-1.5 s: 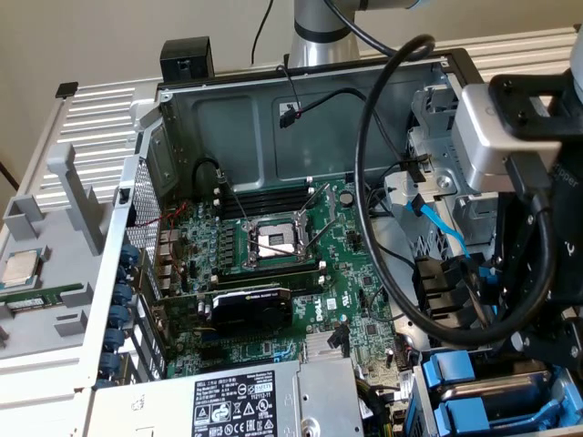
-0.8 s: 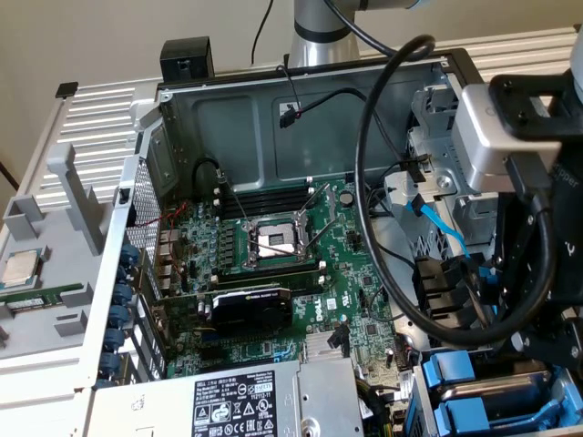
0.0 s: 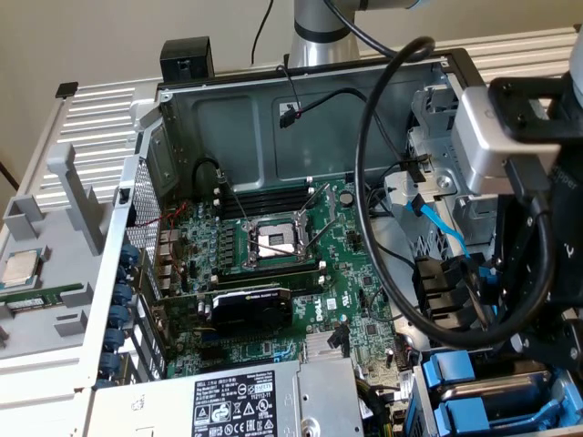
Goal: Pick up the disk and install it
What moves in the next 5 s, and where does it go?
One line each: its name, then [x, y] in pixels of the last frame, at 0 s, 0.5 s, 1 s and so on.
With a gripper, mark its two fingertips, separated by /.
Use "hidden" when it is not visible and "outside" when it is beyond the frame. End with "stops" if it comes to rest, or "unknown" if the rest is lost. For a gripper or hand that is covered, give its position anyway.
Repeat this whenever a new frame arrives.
black Robotiq gripper: [510, 364]/[496, 331] [511, 367]/[495, 330] [512, 369]/[494, 328] [512, 371]/[493, 326] [513, 374]/[492, 324] [514, 375]/[491, 320] [515, 371]/[491, 313] [518, 361]/[495, 304] [522, 341]/[499, 288] [525, 320]/[503, 270] [530, 297]/[508, 250]

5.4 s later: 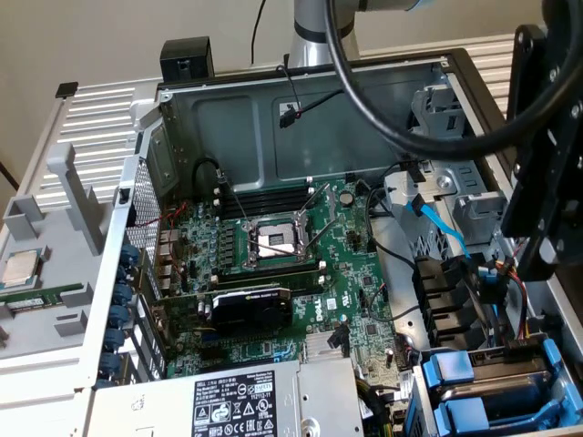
black Robotiq gripper: [533, 278]/[512, 234] [540, 253]/[518, 210] [537, 240]/[516, 198] [535, 234]/[514, 193] [535, 234]/[514, 193] [535, 234]/[514, 193] [532, 229]/[511, 189] [528, 224]/[508, 185] [527, 227]/[508, 188] [517, 239]/[499, 201] [508, 247]/[491, 210]

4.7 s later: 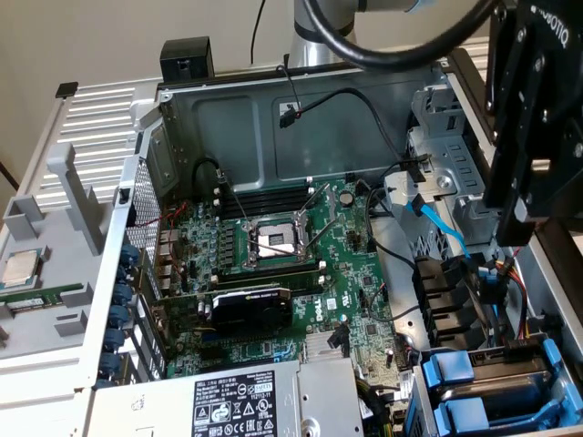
black Robotiq gripper: [513, 244]/[495, 206] [505, 250]/[488, 212] [499, 252]/[483, 215] [498, 248]/[481, 215] [496, 244]/[479, 214] [494, 240]/[477, 213] [489, 239]/[473, 213] [486, 247]/[471, 221] [486, 254]/[472, 229] [489, 261]/[474, 236] [491, 269]/[475, 244]

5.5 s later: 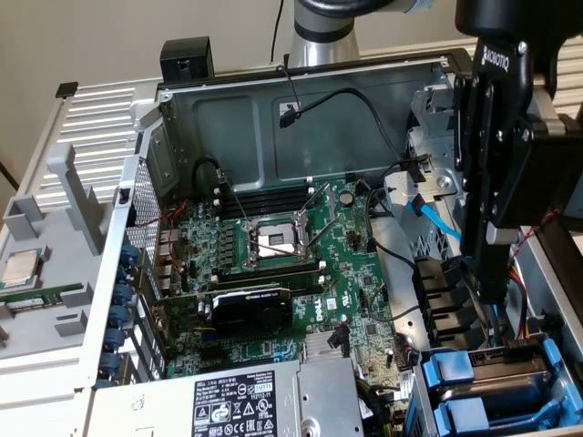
black Robotiq gripper: [490, 278]/[474, 253] [490, 286]/[474, 261] [490, 294]/[474, 269] [491, 298]/[475, 273] [492, 301]/[476, 276] [492, 304]/[476, 279] [492, 304]/[476, 280] [491, 304]/[476, 280] [491, 303]/[477, 281] stops

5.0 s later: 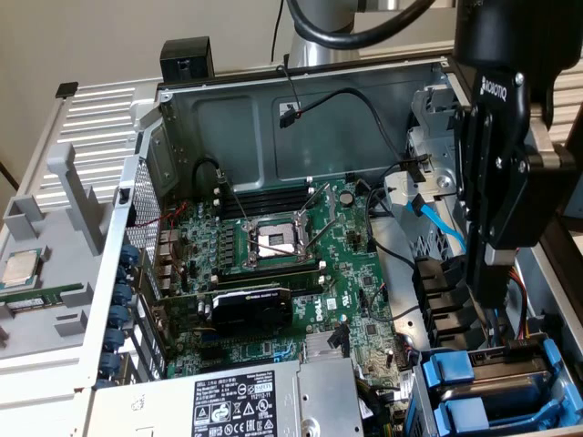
black drive connector with blue cable: [491, 290] [490, 288] [489, 287] [489, 288] [489, 290] [489, 291] [488, 291] [487, 291] [487, 291] [489, 286] [492, 278]
black Robotiq gripper: [489, 300]/[478, 284] [487, 298]/[476, 282] [486, 297]/[475, 282] [486, 298]/[475, 282] [486, 300]/[475, 285] [486, 301]/[476, 286] [485, 297]/[478, 289] [485, 296]/[479, 290] [485, 296]/[479, 290] [487, 290]/[481, 284] [491, 280]/[485, 274]

